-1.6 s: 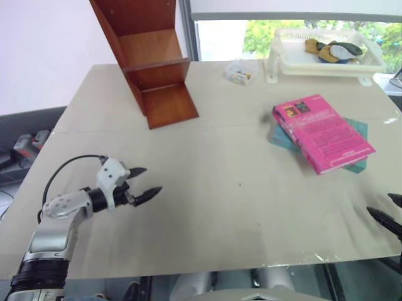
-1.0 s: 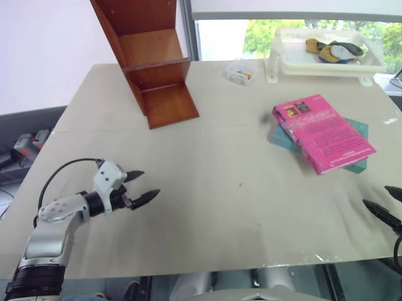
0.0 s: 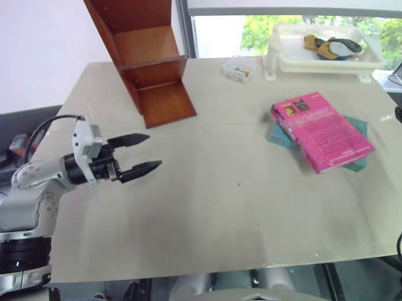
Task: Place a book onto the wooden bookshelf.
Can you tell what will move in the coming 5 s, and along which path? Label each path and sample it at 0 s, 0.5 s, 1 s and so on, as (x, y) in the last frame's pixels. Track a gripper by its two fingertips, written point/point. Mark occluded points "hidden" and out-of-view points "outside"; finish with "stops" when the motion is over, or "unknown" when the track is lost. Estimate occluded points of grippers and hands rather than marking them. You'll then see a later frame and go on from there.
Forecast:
pink book: (320, 130) (303, 132) (287, 134) (277, 138) (275, 143) (274, 147) (270, 149) (258, 150) (256, 152) (257, 152) (259, 152)
teal book: (320, 136) (305, 136) (289, 137) (280, 139) (279, 141) (278, 143) stops
left gripper: (150, 137)/(162, 162) (145, 139)/(158, 165) (140, 141)/(154, 168) (139, 142)/(154, 169) (144, 140)/(158, 167) (149, 138)/(161, 165) (150, 139)/(161, 166) (155, 139)/(165, 167) (156, 139)/(166, 167) (195, 152)/(201, 166) (224, 148)/(221, 154)
right gripper: (396, 108)/(396, 115) (362, 116)/(365, 123) (328, 123)/(335, 130) (315, 128)/(326, 134) (326, 133)/(344, 135) (337, 138)/(362, 135) (314, 149)/(341, 138) (291, 146)/(315, 133) (286, 144)/(307, 130) (317, 148)/(342, 131) (336, 175)/(358, 155)

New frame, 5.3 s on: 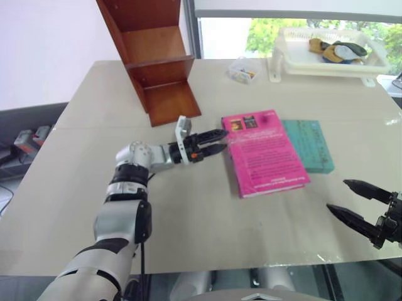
pink book: (264, 152) (266, 152) (267, 151) (266, 117) (291, 55) (280, 37) (214, 33) (178, 38) (167, 40) (161, 40) (172, 48)
left gripper: (228, 132)/(227, 146) (233, 142)/(231, 152) (238, 151)/(235, 157) (236, 126)/(235, 129) (259, 73)/(255, 68) (257, 49)/(254, 38) (213, 40)/(211, 29) (185, 43)/(183, 31) (174, 44)/(173, 32) (168, 43)/(166, 30) (166, 53)/(162, 22)
right gripper: (327, 204)/(343, 181) (325, 207)/(342, 181) (324, 209)/(340, 182) (336, 194)/(353, 168) (373, 149)/(390, 129) outside (400, 110)/(401, 102) (395, 107)/(396, 97) (378, 96)/(375, 84) (357, 83)/(356, 74) (355, 82)/(354, 72)

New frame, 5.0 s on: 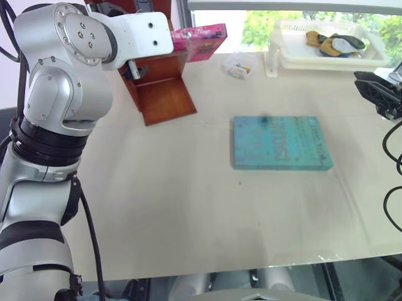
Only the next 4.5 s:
pink book: (172, 48) (172, 48) (172, 48) (180, 50) (189, 48) (187, 49) (185, 49) (177, 50) stops
teal book: (281, 142) (281, 142) (280, 142) (284, 144) (290, 146) (290, 146) (289, 145) (284, 144) stops
left gripper: (166, 53)/(162, 22) (148, 58)/(141, 26) (155, 99)/(129, 72) (209, 112)/(180, 99) (249, 91)/(225, 85) (262, 63)/(234, 60) (273, 39)/(241, 40) (245, 69)/(218, 63) (209, 107)/(185, 92) (180, 157)/(157, 142)
right gripper: (355, 82)/(354, 72) (354, 82)/(353, 73) (352, 92)/(351, 83) (358, 103)/(358, 92) (374, 140)/(371, 123) (388, 133)/(388, 125) outside outside (390, 141)/(395, 136) (371, 172)/(378, 158)

